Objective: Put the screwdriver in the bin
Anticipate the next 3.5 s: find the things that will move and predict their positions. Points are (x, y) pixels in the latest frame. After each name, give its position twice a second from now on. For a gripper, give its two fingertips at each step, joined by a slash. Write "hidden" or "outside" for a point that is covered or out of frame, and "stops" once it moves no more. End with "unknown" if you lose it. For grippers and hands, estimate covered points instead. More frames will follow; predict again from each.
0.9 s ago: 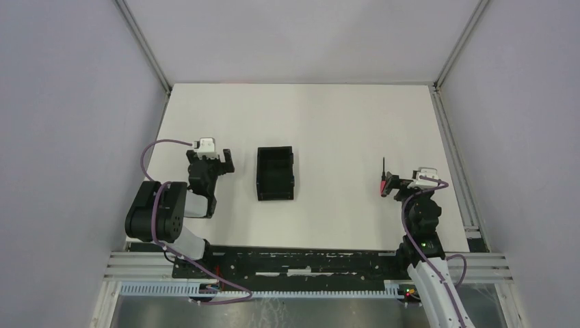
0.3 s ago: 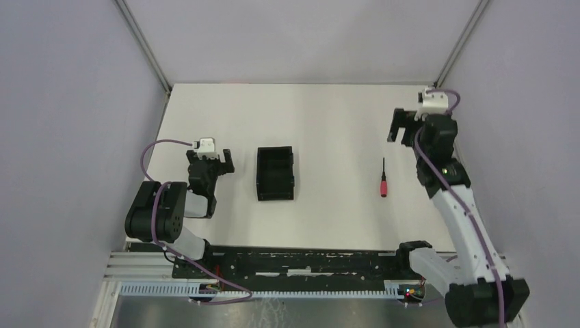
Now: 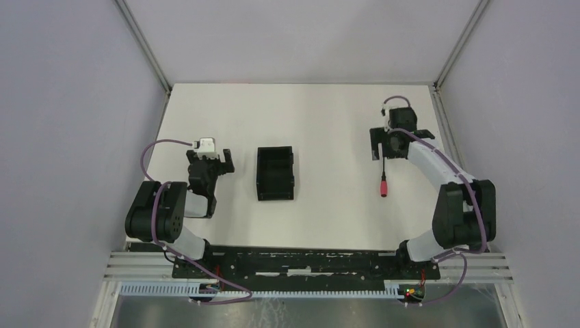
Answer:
red-handled screwdriver: (383, 178) (385, 170) (367, 158) (308, 159) (274, 168) (275, 175) stops
right gripper: (375, 159)/(390, 159) (380, 163)/(388, 162) (364, 157)/(370, 157) (305, 160)/(311, 158) (272, 169)/(277, 166) (267, 172)/(278, 167) (306, 167)/(321, 164) (351, 169)/(364, 169)

